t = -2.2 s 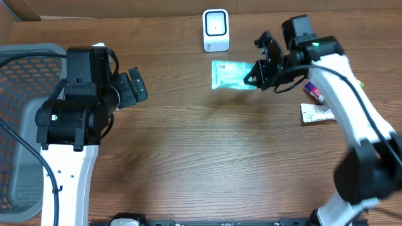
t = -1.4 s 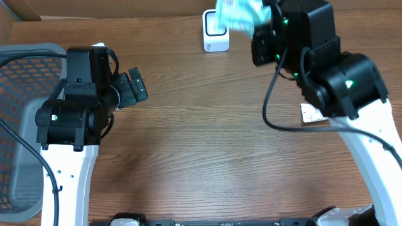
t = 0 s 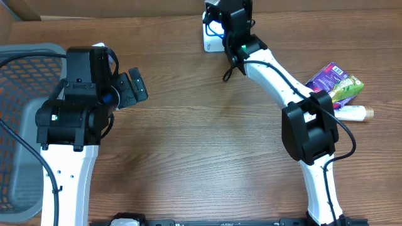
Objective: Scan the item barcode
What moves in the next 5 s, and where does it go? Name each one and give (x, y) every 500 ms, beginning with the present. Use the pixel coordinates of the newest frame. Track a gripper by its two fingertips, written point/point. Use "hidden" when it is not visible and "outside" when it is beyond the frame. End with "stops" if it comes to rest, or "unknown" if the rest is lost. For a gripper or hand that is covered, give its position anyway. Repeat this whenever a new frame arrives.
teal wipes packet: hidden hidden hidden (226, 9) (201, 40) (269, 43) (336, 74) (349, 111) (353, 160) (354, 170) (354, 170)
purple packet: (331, 85) (331, 85) (331, 85) (331, 85) (331, 85) (331, 85) (334, 83) (339, 81) stops
robot's right gripper: outside (229, 0)/(229, 0) (230, 2)/(230, 2) (230, 12)/(230, 12) (218, 39)/(218, 39) (282, 46)/(282, 46) (349, 95)/(349, 95) (347, 79)/(364, 108) (356, 72)/(384, 93) (352, 107)/(387, 122) (359, 96)/outside

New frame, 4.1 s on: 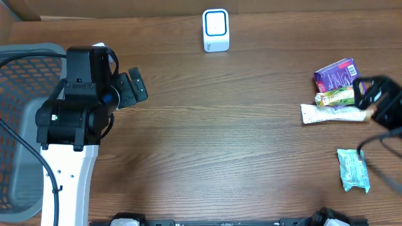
robot's left gripper: (101, 93)/(138, 81) (101, 93)/(138, 81) (101, 93)/(138, 81) (101, 93)/(138, 81) (101, 93)/(138, 81) (101, 93)/(138, 81) (101, 93)/(138, 81) (97, 94)/(135, 81) (97, 106)/(137, 103) (117, 122)/(155, 128) (127, 129)/(161, 137)
robot's right gripper: (355, 80)/(386, 99) (353, 108)/(391, 122) (356, 89)/outside (325, 106)/(366, 106) (298, 126)/(333, 123) (295, 128)/(329, 125) stops

